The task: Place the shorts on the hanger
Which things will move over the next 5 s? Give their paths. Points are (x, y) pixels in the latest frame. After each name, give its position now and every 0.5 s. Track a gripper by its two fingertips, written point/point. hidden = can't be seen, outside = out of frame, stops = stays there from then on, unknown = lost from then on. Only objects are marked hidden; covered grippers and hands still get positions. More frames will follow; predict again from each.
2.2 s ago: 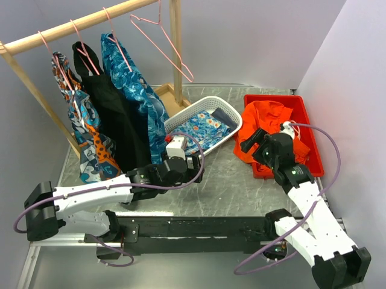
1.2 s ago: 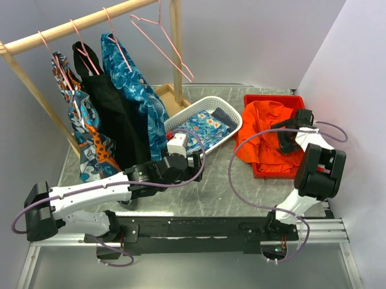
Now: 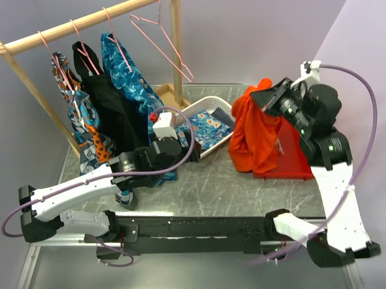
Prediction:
orange shorts: (256, 128) (225, 160) (213, 170) (213, 170) (213, 170) (215, 170) (221, 164) (230, 150) (230, 146) (231, 147) (232, 141)
robot's left gripper: (177, 147)/(200, 146) (168, 148)/(190, 146) (183, 159)/(199, 160) (170, 177)/(185, 176) (169, 183)/(183, 180) (175, 184)/(182, 183) (182, 178)/(182, 178) (189, 156)/(202, 157) (178, 159)/(191, 156) (182, 161)/(193, 158) (189, 152)/(189, 152)
robot's right gripper: (252, 92)/(252, 92) (206, 167)/(215, 165) (224, 155)/(240, 158) (223, 160)/(240, 160) (219, 158)/(239, 156) (212, 161)/(231, 156) (219, 135)/(219, 135) (235, 95)/(235, 95) (236, 102)/(236, 102) (238, 103)/(238, 103) (260, 92)/(260, 92)

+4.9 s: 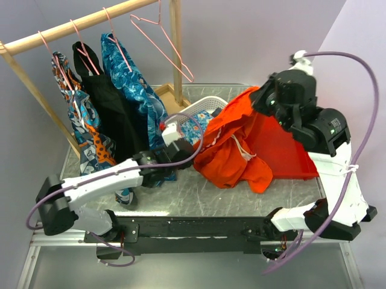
orange shorts: (233, 143) (228, 130) (234, 145) (227, 163) stops
pink wire hanger: (163, 41) (163, 41) (163, 41) (163, 41) (163, 41) (163, 41) (163, 41) (163, 40) (163, 39) (172, 58) (187, 86)
robot's left gripper: (191, 156)/(191, 156) (175, 111)/(175, 111) (189, 142)/(189, 142) (186, 156)/(198, 158) (185, 119)/(201, 119) (169, 73)/(183, 68) (171, 60)/(183, 55) (179, 54)/(180, 53) (178, 54)/(178, 53) (179, 58)/(179, 58) (190, 94)/(190, 94)
robot's right gripper: (253, 95)/(253, 95) (288, 84)/(288, 84) (281, 108)/(281, 108) (255, 129)/(268, 142) (244, 119)/(260, 131) (233, 121)/(249, 131) (233, 122)/(249, 131) (233, 123)/(250, 131) (232, 124)/(249, 131) (232, 124)/(249, 132) (240, 126)/(257, 134)

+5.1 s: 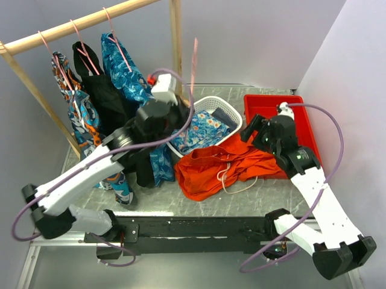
pink wire hanger: (191, 93) (196, 149) (195, 170) (201, 170) (209, 168) (216, 162) (218, 159) (219, 152) (221, 146) (227, 146) (233, 147)
robot's left gripper: (193, 110)/(193, 110) (190, 171)/(190, 171) (184, 185)/(184, 185) (186, 191)/(186, 191) (197, 182)/(197, 182) (202, 176)/(202, 176) (206, 169)/(206, 169) (206, 162)/(206, 162) (206, 158)/(207, 159) (213, 162)/(213, 162) (220, 162)/(220, 162)
robot's right gripper: (242, 133)/(259, 140) (256, 149)/(263, 152) (243, 146)/(252, 150) (247, 141)/(247, 141) (248, 134)/(248, 134) (250, 135)/(250, 135) (251, 135)/(251, 135) (244, 136)/(244, 136) (250, 128)/(262, 139) (257, 123)/(265, 136) (253, 120)/(261, 131)

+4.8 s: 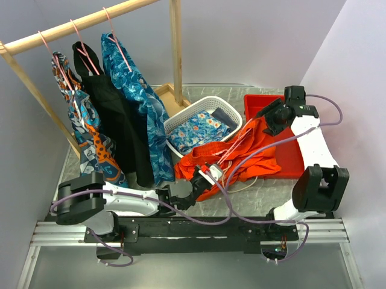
orange shorts: (229, 159) (229, 159) (229, 159) (230, 159) (230, 158) (231, 156) (235, 154) (236, 154) (235, 156) (234, 158) (232, 159)
pink wire hanger: (232, 148) (236, 150) (241, 157) (241, 161) (242, 162) (240, 157) (236, 148) (236, 148) (234, 151) (231, 153) (229, 153)
robot's left gripper: (219, 163)/(219, 163) (223, 161)/(223, 161) (220, 156)/(233, 167) (196, 151)/(209, 154) (184, 156)/(194, 156) (192, 157)/(192, 157) (193, 165)/(193, 165) (195, 174)/(195, 174) (198, 173)/(199, 173) (202, 164)/(218, 172) (186, 169)/(199, 179)
robot's right gripper: (255, 118)/(263, 131) (248, 129)/(254, 136) (252, 137)/(253, 137) (256, 134)/(256, 135) (258, 131)/(259, 132) (262, 124)/(262, 125) (263, 119)/(264, 120) (265, 123)/(265, 124) (258, 122)/(259, 122) (254, 124)/(254, 125) (249, 126)/(250, 127)

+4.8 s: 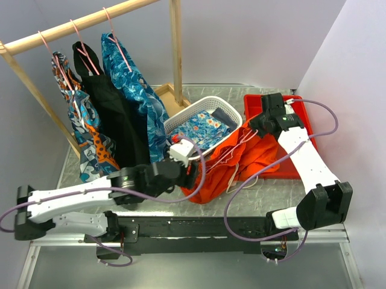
orange shorts: (233, 158) (231, 159) (231, 159) (232, 158) (233, 158) (233, 154) (225, 145) (209, 135) (198, 125) (197, 118) (191, 115)
pink wire hanger: (229, 153) (229, 152) (229, 152) (229, 150) (224, 143) (222, 134) (213, 115) (203, 95) (195, 77) (191, 64) (174, 56)
robot's left gripper: (185, 163)/(199, 172) (191, 177)/(203, 190) (198, 170)/(209, 180) (209, 171)/(209, 172) (205, 167)/(206, 167) (202, 165)/(202, 165) (191, 151)/(192, 151) (174, 138)/(174, 138) (170, 128)/(170, 129) (175, 114)/(175, 114) (178, 107)/(178, 107)
robot's right gripper: (250, 127)/(251, 128) (248, 127)/(249, 128) (249, 128)/(249, 129) (249, 127)/(249, 128) (246, 114)/(256, 129) (263, 94)/(276, 111) (284, 89)/(298, 108) (275, 87)/(286, 105) (240, 86)/(251, 98) (205, 102)/(216, 111) (182, 95)/(194, 103)

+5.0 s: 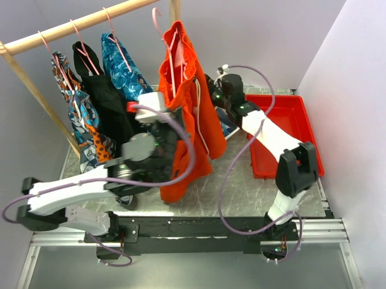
orange shorts: (191, 114) (179, 106) (173, 100) (170, 97) (167, 95) (165, 94) (167, 98) stops
pink wire hanger: (173, 55) (170, 44) (167, 37) (162, 35) (158, 33) (154, 32) (155, 38) stops
robot's left gripper: (179, 107)/(180, 107) (179, 87)/(180, 87) (183, 73)/(184, 72) (179, 65)/(180, 65) (172, 61)/(172, 61) (167, 60)/(168, 60) (168, 67)/(168, 67) (157, 72)/(178, 63) (162, 80)/(187, 73) (186, 108)/(211, 109) (182, 163)/(203, 170)
robot's right gripper: (181, 95)/(193, 104) (177, 106)/(190, 114) (178, 117)/(193, 123) (187, 127)/(202, 131) (194, 134)/(210, 138) (196, 138)/(211, 142) (196, 141)/(212, 144) (197, 140)/(213, 143) (201, 137)/(218, 139) (221, 137)/(238, 143) (237, 151)/(252, 160)

